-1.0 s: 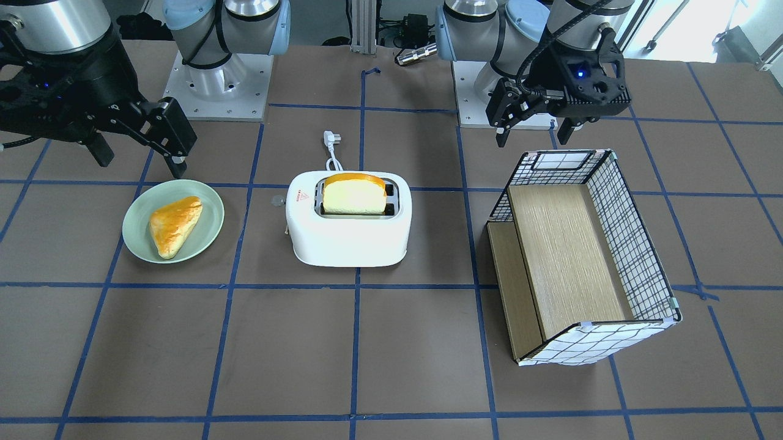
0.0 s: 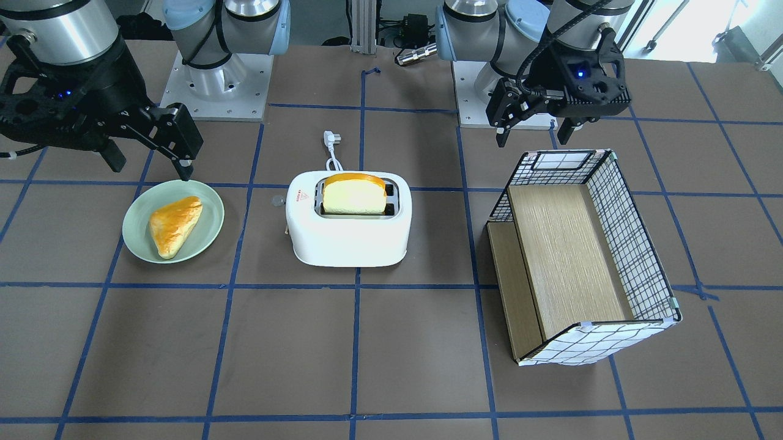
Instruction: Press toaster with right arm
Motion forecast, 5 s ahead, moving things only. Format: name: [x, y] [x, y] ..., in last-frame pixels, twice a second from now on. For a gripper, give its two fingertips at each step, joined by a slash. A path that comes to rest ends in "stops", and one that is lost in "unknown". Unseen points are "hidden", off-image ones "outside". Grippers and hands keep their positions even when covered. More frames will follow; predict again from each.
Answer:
robot's right gripper: [189, 178]/[123, 168] [195, 173]/[168, 170] [233, 184]/[232, 184] [265, 198]/[265, 198] [276, 203]/[276, 203] [278, 206]/[278, 206] [280, 211]/[279, 211] [279, 213]/[279, 213] [284, 213]/[284, 213] [276, 214]/[276, 214] [246, 203]/[237, 203]

